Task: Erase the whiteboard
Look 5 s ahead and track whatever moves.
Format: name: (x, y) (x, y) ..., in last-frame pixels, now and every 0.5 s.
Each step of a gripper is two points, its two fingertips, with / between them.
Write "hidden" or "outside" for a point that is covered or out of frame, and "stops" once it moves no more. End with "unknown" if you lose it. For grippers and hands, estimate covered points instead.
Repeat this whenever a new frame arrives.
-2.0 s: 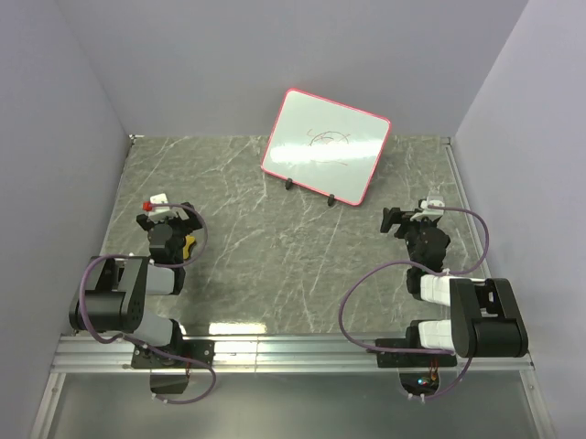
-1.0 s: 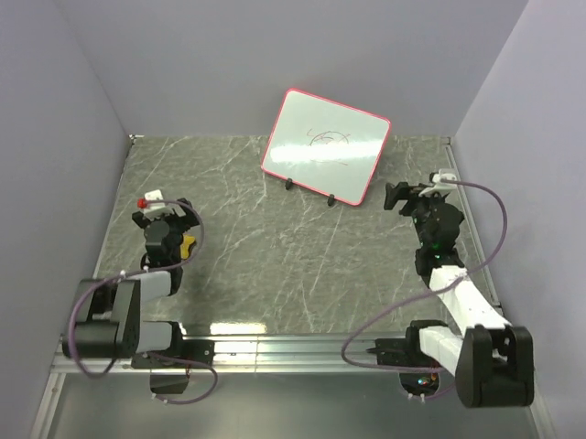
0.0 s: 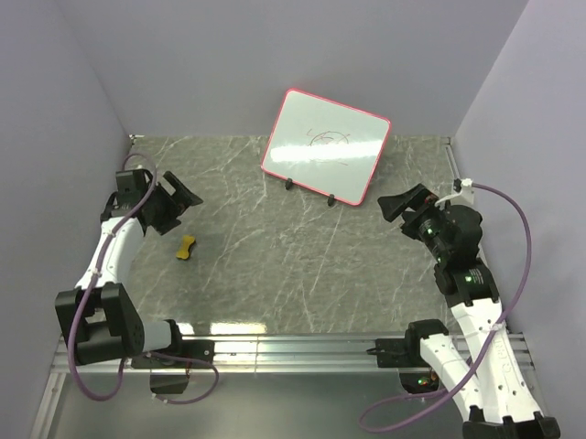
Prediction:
red-framed whiteboard: (326, 146) (326, 146) (326, 146) (326, 146) (326, 146) (326, 146) (326, 146) (326, 146) (324, 146) (318, 149) (308, 162)
yellow bone-shaped eraser: (186, 247) (186, 247) (187, 247) (191, 244) (209, 246) (222, 240) stops
robot's left gripper: (181, 221)/(201, 200) (174, 246)/(199, 229) (181, 253)/(206, 238) (189, 249)/(196, 244) (205, 246)/(205, 246) (224, 242)/(224, 242) (226, 242)/(226, 242) (225, 244)/(226, 244) stops
robot's right gripper: (381, 198)/(403, 212) (369, 218)/(393, 231) (371, 227)/(396, 237) (368, 228)/(392, 237) (374, 182)/(396, 193) (379, 156)/(387, 171) (376, 143)/(383, 156) (376, 137)/(384, 149) (354, 140)/(356, 151) (349, 148)/(349, 148) (344, 162)/(344, 162)

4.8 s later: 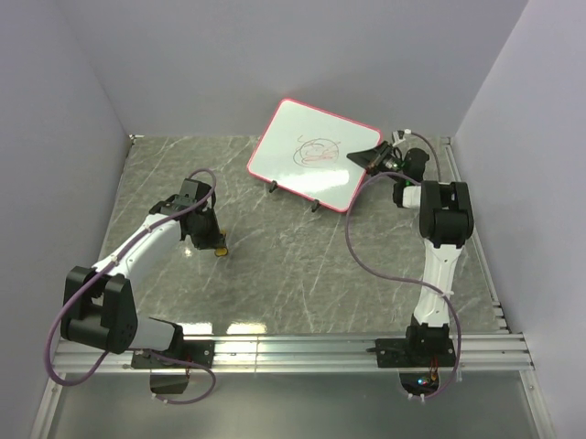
red-framed whiteboard: (315, 155) (293, 179) (287, 192) stops
yellow bone-shaped eraser: (221, 242) (222, 235) (224, 231) (225, 234) (228, 232) (247, 225) (271, 219) (296, 224) (308, 225) (299, 219) (273, 211)
robot's left gripper: (221, 246)/(222, 246) (223, 237)/(223, 236) (225, 234)/(225, 234) (226, 236)/(227, 236) (227, 235)/(227, 235) (247, 229)/(248, 229) (271, 221)/(272, 221) (294, 228)/(294, 228) (320, 229)/(320, 229) (292, 221)/(293, 221) (270, 215)/(271, 215)
robot's right gripper: (347, 156)/(347, 156) (319, 179)/(319, 179) (317, 206)/(322, 208) (318, 228)/(330, 234) (334, 175)/(346, 181) (334, 171)/(334, 171) (335, 177)/(335, 177) stops

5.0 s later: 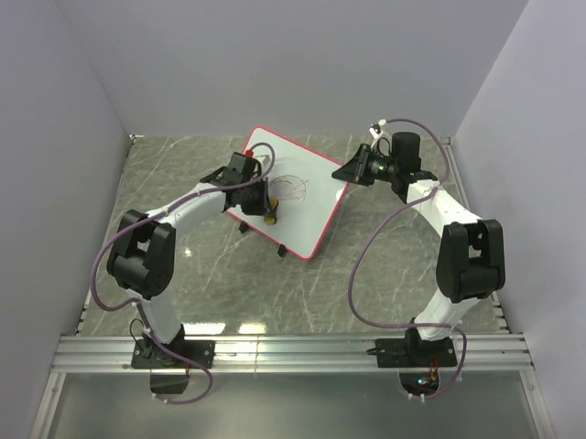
yellow bone-shaped eraser: (271, 210) (302, 216) (272, 209) (262, 195) (261, 180) (257, 195) (265, 177) (266, 196) (267, 207) (277, 177) (269, 190)
robot's left gripper: (273, 215)/(274, 215) (301, 218)/(302, 218) (249, 214)/(249, 214) (272, 191)/(272, 191) (268, 166)/(268, 166) (256, 206)/(257, 206) (268, 174)/(268, 174) (267, 202)/(267, 202) (269, 210)/(269, 210) (280, 179)/(280, 179) (264, 228)/(264, 228)

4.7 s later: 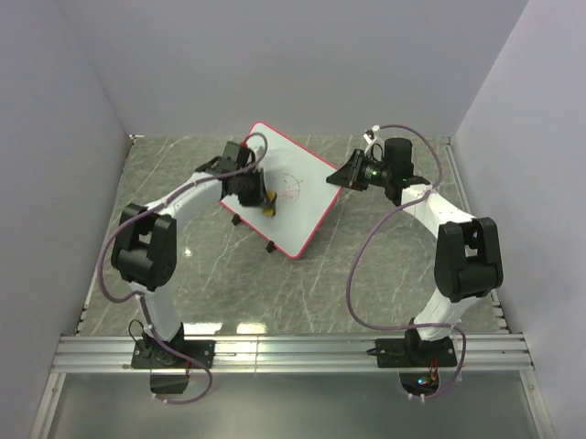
yellow bone-shaped eraser: (270, 203) (268, 178) (266, 152) (270, 186) (262, 181) (274, 191) (283, 203) (286, 196) (294, 188) (271, 174) (271, 174)
robot's left gripper: (271, 207)/(271, 207) (268, 214)/(268, 214) (267, 154)/(268, 154) (275, 205)/(276, 205) (257, 167)/(257, 167) (283, 187)/(283, 187) (287, 206)/(288, 206) (273, 200)/(274, 200) (311, 198)/(312, 198) (249, 177)/(249, 177) (285, 180)/(286, 180)

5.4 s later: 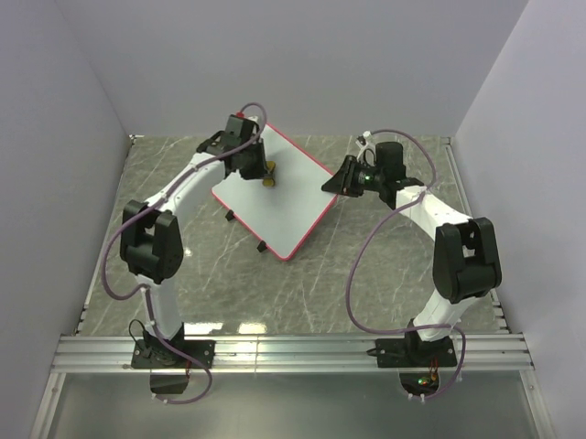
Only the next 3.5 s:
yellow bone-shaped eraser: (269, 174) (251, 167) (228, 186) (201, 232) (185, 245) stops
robot's left gripper: (270, 177)/(271, 177) (252, 171)/(253, 170) (228, 189)/(229, 189) (197, 232)/(206, 229) (184, 244)/(214, 233) (180, 224)/(209, 210) (170, 220)/(200, 207) (162, 206)/(195, 197)
robot's right gripper: (322, 188)/(326, 189) (315, 196)/(333, 202) (316, 179)/(336, 185) (357, 173)/(379, 180) (352, 205)/(373, 209) (365, 230)/(385, 226) (375, 254)/(395, 249) (371, 263)/(393, 261)

